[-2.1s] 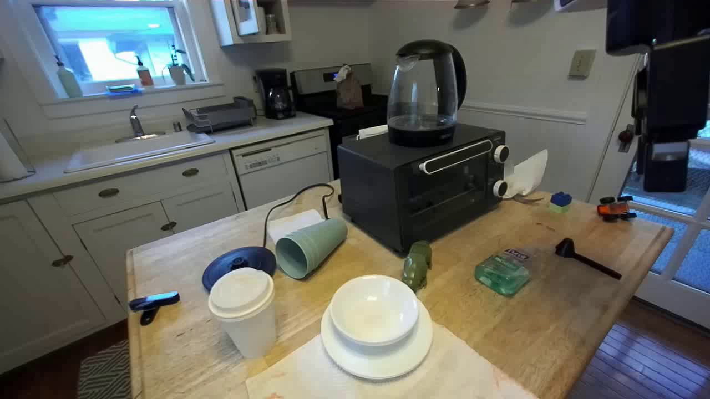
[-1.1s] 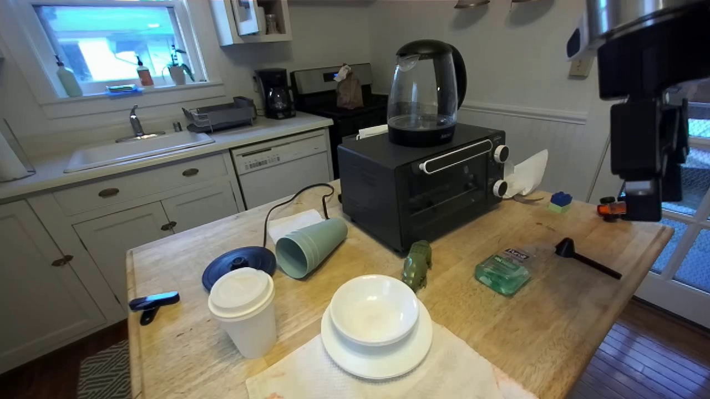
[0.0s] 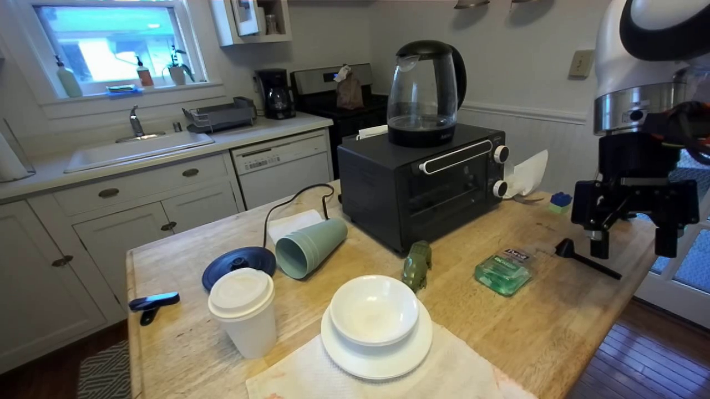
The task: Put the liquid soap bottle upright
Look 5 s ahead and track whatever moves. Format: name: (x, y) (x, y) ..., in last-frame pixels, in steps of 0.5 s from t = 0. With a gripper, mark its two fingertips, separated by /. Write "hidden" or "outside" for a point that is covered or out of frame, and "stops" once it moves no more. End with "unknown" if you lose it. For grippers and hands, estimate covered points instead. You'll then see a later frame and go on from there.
green liquid soap pump bottle: (506, 270) (506, 270) (506, 270) (506, 270) (506, 270) (506, 270) (506, 270) (507, 270) (510, 270) (505, 261) (509, 251)
gripper: (665, 256)/(603, 258) (647, 252)/(582, 246) (614, 254)/(554, 237) (595, 258)/(540, 239) (578, 257)/(527, 239) (556, 258)/(509, 240) (544, 262)/(509, 247) (533, 262)/(516, 255) (531, 260)/(516, 254) (522, 250)/(508, 244) (525, 232)/(510, 227)

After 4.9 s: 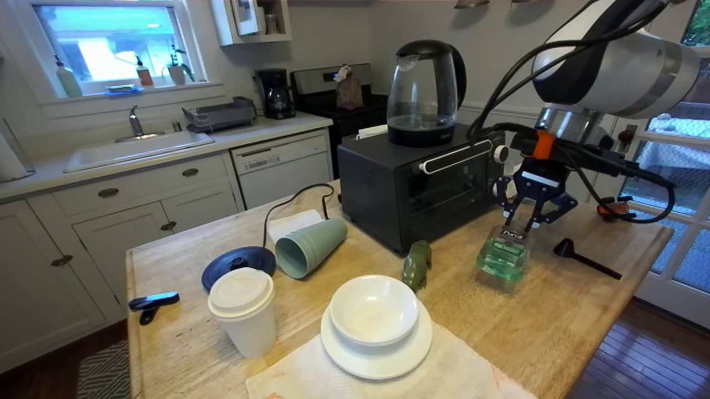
green liquid soap pump bottle: (506, 250) (517, 252) (521, 232) (520, 221) (522, 216) (521, 216) (511, 214) (508, 219) stops
gripper: (523, 238)/(507, 232) (532, 229)/(516, 225) (533, 206)/(517, 203) (531, 193)/(515, 191) (530, 188)/(514, 187) (529, 189)/(513, 188) (520, 188)/(505, 187) (516, 195)/(501, 195) (523, 195)/(498, 194) (538, 193)/(493, 190) (539, 197)/(493, 193)

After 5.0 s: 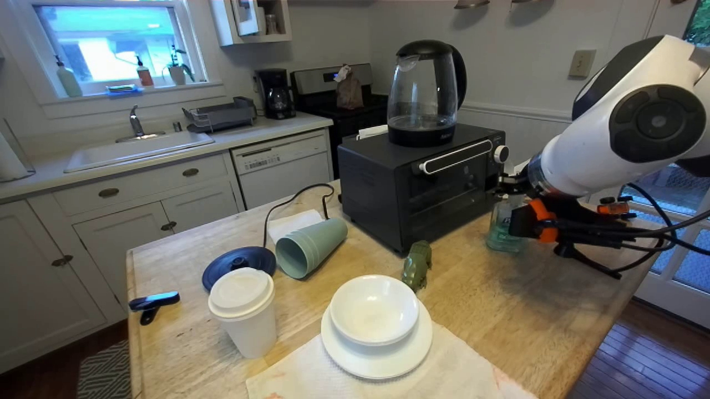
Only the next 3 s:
gripper: (539, 197)/(493, 193) (543, 193)/(496, 191) (551, 182)/(504, 182) (555, 172)/(508, 170) (573, 170)/(523, 166) (592, 139)/(540, 136) (612, 136)/(557, 137)

